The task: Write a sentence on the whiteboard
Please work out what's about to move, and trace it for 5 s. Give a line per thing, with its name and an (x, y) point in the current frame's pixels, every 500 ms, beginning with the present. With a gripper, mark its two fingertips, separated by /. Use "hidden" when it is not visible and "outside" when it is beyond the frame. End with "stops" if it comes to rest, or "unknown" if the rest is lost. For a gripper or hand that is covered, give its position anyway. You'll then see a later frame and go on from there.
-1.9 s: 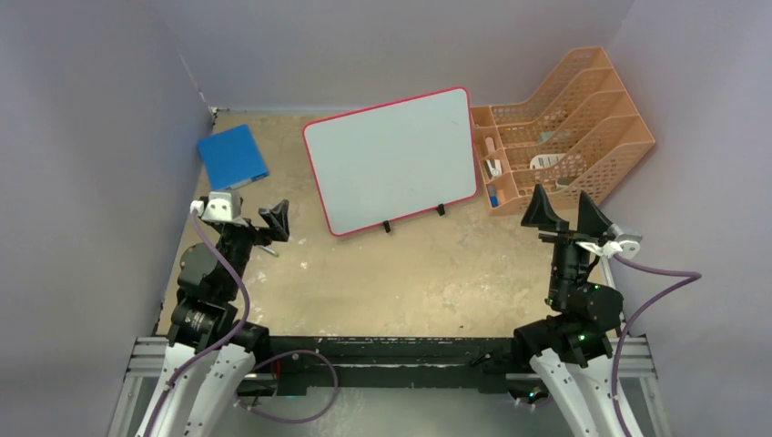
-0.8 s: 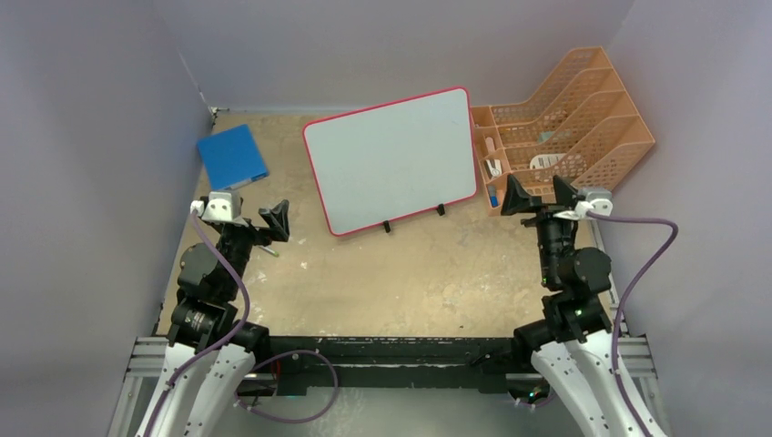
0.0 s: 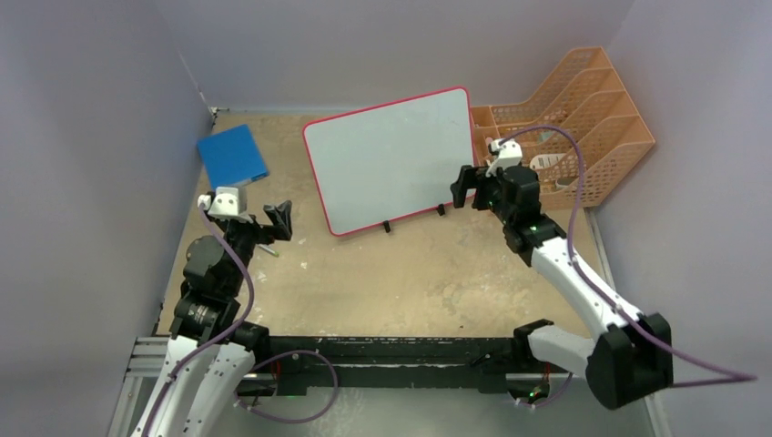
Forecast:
red-framed whiteboard: (393, 161) (393, 161) (394, 160) (394, 160) (392, 163) (388, 169) (381, 178) stops
robot's left gripper: (246, 197)/(288, 200) (247, 198)/(289, 201) (248, 197)/(290, 200) (250, 196)/(292, 201) (250, 196)/(292, 201) (250, 196)/(292, 201) (251, 197)/(292, 201) (253, 199)/(293, 197) (233, 198)/(269, 179) (227, 238)/(251, 209) (240, 252)/(254, 235)
robot's right gripper: (453, 185)/(486, 181) (437, 208)/(462, 205) (435, 209)/(451, 206) (437, 210)/(442, 210) (438, 216)/(441, 216) (431, 226)/(434, 225) (428, 230)/(430, 229) (418, 222)/(437, 213) (427, 202)/(457, 193) (437, 194)/(468, 187) (437, 195)/(468, 188)

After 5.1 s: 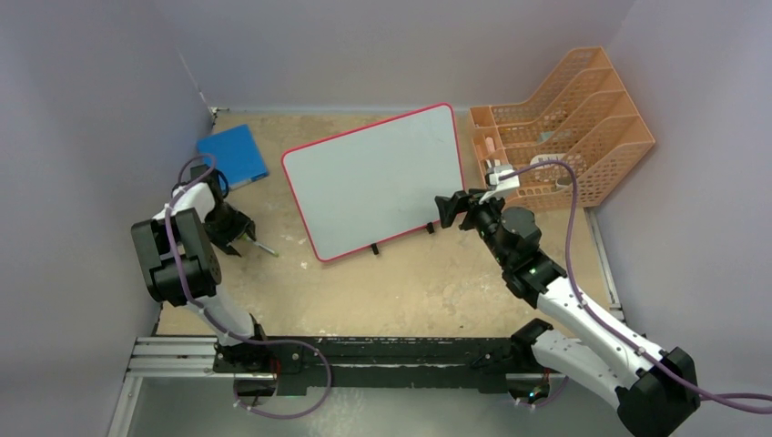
white marker pen: (259, 245) (253, 245) (253, 246) (253, 246) (251, 249) (259, 225) (277, 215) (296, 218) (298, 217) (300, 217) (309, 214)
green marker cap: (240, 234) (236, 235) (236, 237) (236, 237) hidden (241, 192) (256, 191) (277, 193) (279, 192) (281, 191) (286, 191)
robot's left gripper: (240, 254)/(252, 240) (243, 246)/(250, 238) (238, 244)/(249, 232) (239, 246)/(246, 239) (243, 245)/(245, 243) (246, 215)/(248, 213) (271, 202)/(272, 200) (288, 207)/(289, 204) (291, 205)/(291, 203) stops
robot's right gripper: (437, 196)/(468, 189) (437, 195)/(468, 187) (436, 196)/(467, 188) (436, 196)/(467, 188) (433, 197)/(464, 188) (417, 205)/(447, 189) (369, 239)/(395, 210) (325, 260)/(352, 225) (305, 244)/(330, 218) (303, 231)/(319, 216) (309, 225)/(309, 224)

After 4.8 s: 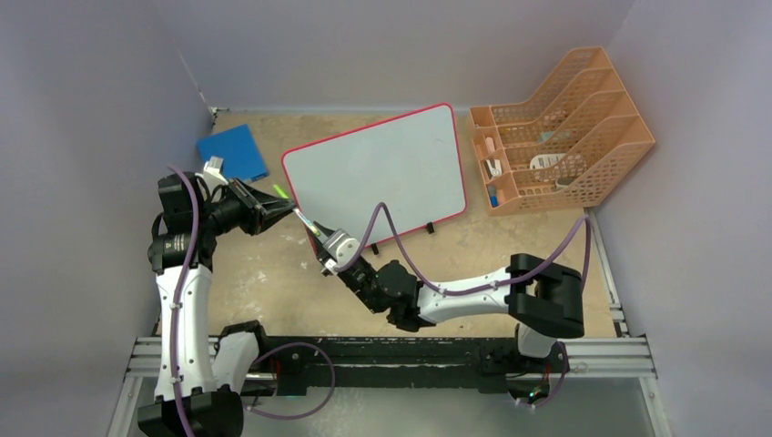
white marker pen: (302, 217) (316, 211) (337, 205) (361, 210) (370, 224) (368, 227) (370, 226) (374, 225) (377, 224) (379, 224) (384, 225)
green marker cap: (281, 191) (292, 192) (311, 194) (337, 207) (345, 225) (343, 229) (346, 230) (349, 231) (352, 231) (353, 232) (353, 241)
robot's left gripper: (293, 204)/(294, 202) (289, 211)/(296, 194) (299, 210)/(307, 206) (327, 210)/(334, 225) (340, 210)/(342, 231) (350, 225)/(349, 237) (351, 232)/(351, 235) (353, 232)/(352, 235) (357, 233)/(356, 236) (359, 232)/(359, 235) (360, 238)/(359, 241)
robot's right gripper: (307, 226)/(312, 222) (310, 228)/(311, 228) (350, 204)/(351, 203) (382, 212)/(382, 211) (386, 222)/(386, 221) (384, 223)/(384, 223) (383, 224)/(383, 221) (382, 231)/(385, 216) (380, 225)/(382, 213) stops

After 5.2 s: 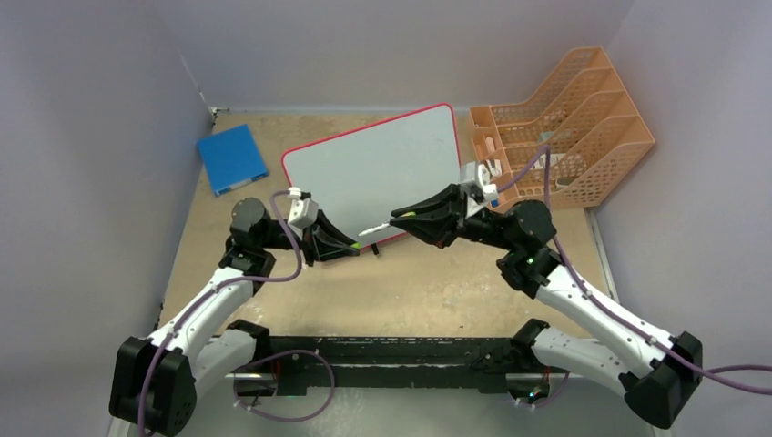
white marker pen: (387, 225) (420, 205) (452, 186) (469, 185) (467, 187) (463, 188) (450, 190) (428, 191) (412, 191) (401, 203) (401, 206)
green marker cap: (353, 246) (362, 252) (371, 257) hidden hidden hidden (390, 285) stops
robot's left gripper: (359, 247)/(359, 250) (361, 247)/(361, 250) (375, 263)/(376, 265) (391, 277)/(393, 279) (394, 279)/(396, 283) (389, 272)/(397, 283) (378, 230)/(394, 239) (352, 206)/(369, 210) (362, 196)/(374, 214) (381, 197)/(386, 220) (393, 207)/(394, 214)
robot's right gripper: (390, 218)/(391, 214) (414, 195)/(416, 191) (457, 180)/(459, 178) (473, 179)/(476, 178) (470, 181)/(473, 180) (465, 182)/(468, 180) (451, 185)/(454, 183) (430, 185)/(433, 183) (413, 184)/(416, 182) (403, 195)/(405, 193) (401, 198)/(403, 196)

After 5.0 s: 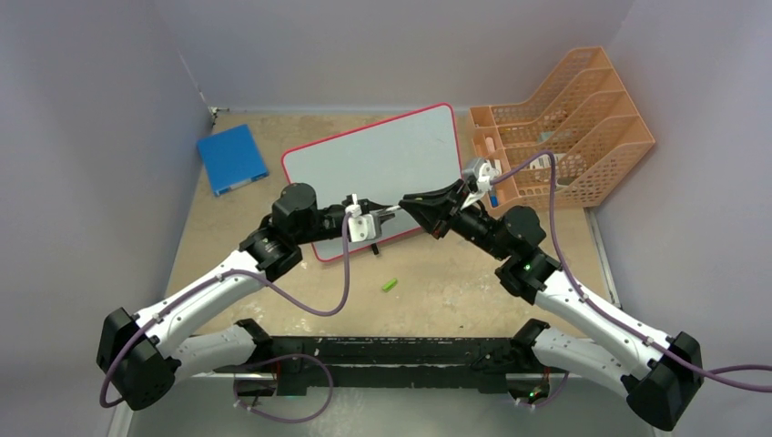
white marker pen: (401, 206) (398, 214) (395, 221) (394, 222) (394, 221) (393, 220) (398, 207) (399, 194) (389, 193) (374, 198) (363, 198)
robot's left gripper: (393, 207)/(394, 213) (389, 207)/(390, 211) (383, 215)/(384, 218) (384, 218)/(384, 221) (385, 218)/(385, 221) (384, 213)/(384, 224) (361, 181)/(371, 204) (290, 144)/(317, 158) (271, 153)/(294, 160) (275, 171)/(291, 175) (279, 175)/(288, 177)
robot's right gripper: (401, 199)/(403, 196) (393, 193)/(402, 184) (392, 214)/(406, 202) (391, 221)/(402, 211) (386, 227)/(392, 221) (390, 221)/(391, 220) (399, 208)/(401, 207) (403, 192)/(404, 191) (389, 196)/(390, 195) (375, 199)/(377, 198) (366, 199)/(367, 198)

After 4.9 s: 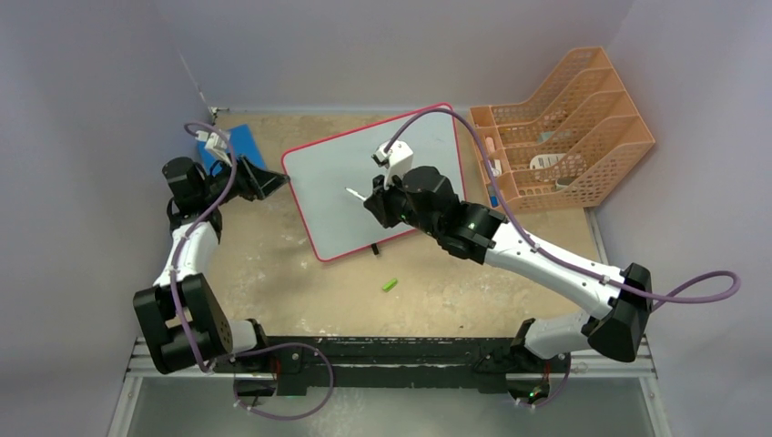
white marker pen: (364, 199) (358, 194) (355, 191) (353, 192) (350, 187) (341, 192) (335, 190) (331, 188) stops
robot's left gripper: (277, 174)/(287, 176) (290, 179)/(295, 181) (296, 181)/(298, 182) stops
robot's right gripper: (367, 200)/(368, 199) (359, 197)/(361, 196) (357, 192)/(359, 191) (356, 193)/(358, 192) (354, 189)/(355, 188) (343, 194)/(345, 193) (339, 192)/(341, 191) (334, 190)/(336, 189) (333, 190)/(335, 189) (333, 193)/(335, 192) (330, 188)/(332, 187)

